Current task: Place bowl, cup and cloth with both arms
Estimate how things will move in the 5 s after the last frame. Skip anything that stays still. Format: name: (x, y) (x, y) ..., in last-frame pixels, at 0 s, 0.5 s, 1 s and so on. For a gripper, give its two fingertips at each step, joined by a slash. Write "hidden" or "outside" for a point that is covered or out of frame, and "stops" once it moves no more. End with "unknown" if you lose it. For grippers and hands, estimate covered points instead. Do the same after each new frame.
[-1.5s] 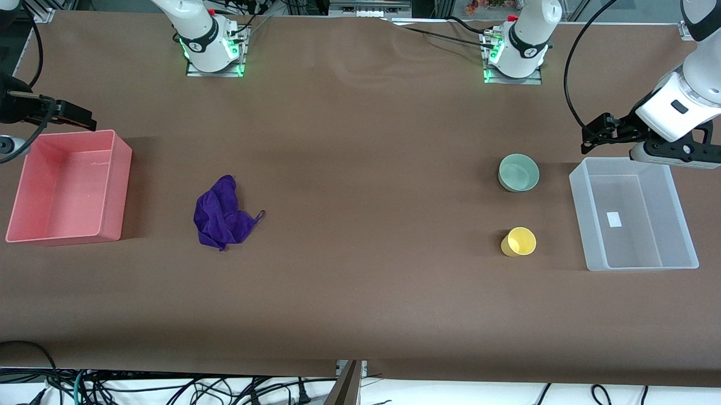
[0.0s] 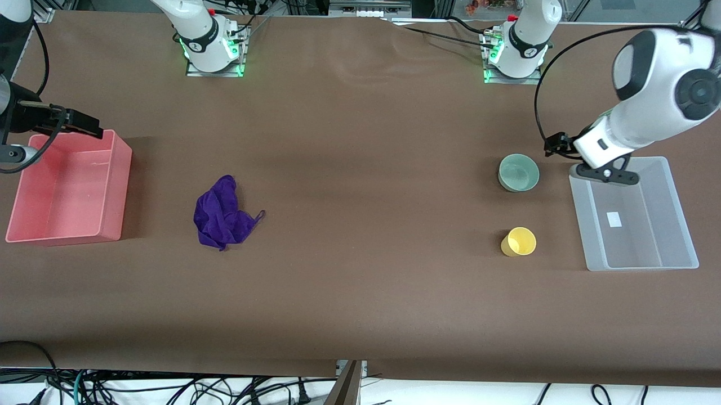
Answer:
green bowl: (518, 173) (518, 173) (518, 173) (519, 174) (544, 175) (607, 178) (610, 188) (613, 198) (615, 206) hidden hidden
purple cloth: (224, 214) (224, 214) (224, 214) (224, 213) (225, 212) (212, 212) (156, 199) (101, 186) (61, 178) (80, 189) (80, 189)
robot's left gripper: (547, 153)/(582, 158) (535, 167)/(562, 186) (524, 176)/(539, 195) (526, 185)/(527, 187) (550, 187)/(550, 187) (629, 193)/(630, 194) (629, 213)/(630, 214) (636, 215)/(650, 234) (585, 209)/(619, 229) (532, 229)/(564, 237) (519, 235)/(529, 237)
robot's right gripper: (55, 133)/(100, 135) (115, 189)/(152, 189) (195, 233)/(226, 228) (211, 239)/(237, 232) (219, 237)/(223, 236) (195, 227)/(196, 227) (71, 177)/(73, 177) (11, 161)/(13, 160) (26, 164)/(29, 162) (4, 177)/(33, 164) (60, 178)/(99, 170)

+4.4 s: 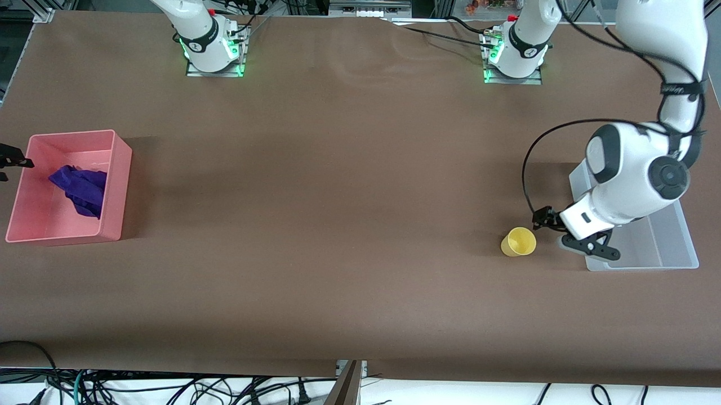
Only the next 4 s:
yellow cup: (518, 242) (516, 240) (525, 229) (596, 201) (622, 195) (619, 201) stops
robot's left gripper: (536, 227)/(569, 235) (518, 235)/(532, 238) (534, 235)/(535, 235) (612, 198)/(614, 198) (647, 196)/(648, 197) (632, 198)/(637, 201) (628, 187)/(658, 199) (570, 148)/(607, 151) (606, 109)/(653, 110)
robot's right gripper: (7, 176)/(32, 164) (51, 178)/(90, 170) (36, 179)/(83, 170) (40, 153)/(87, 148) (61, 145)/(107, 142) (49, 147)/(95, 145) stops

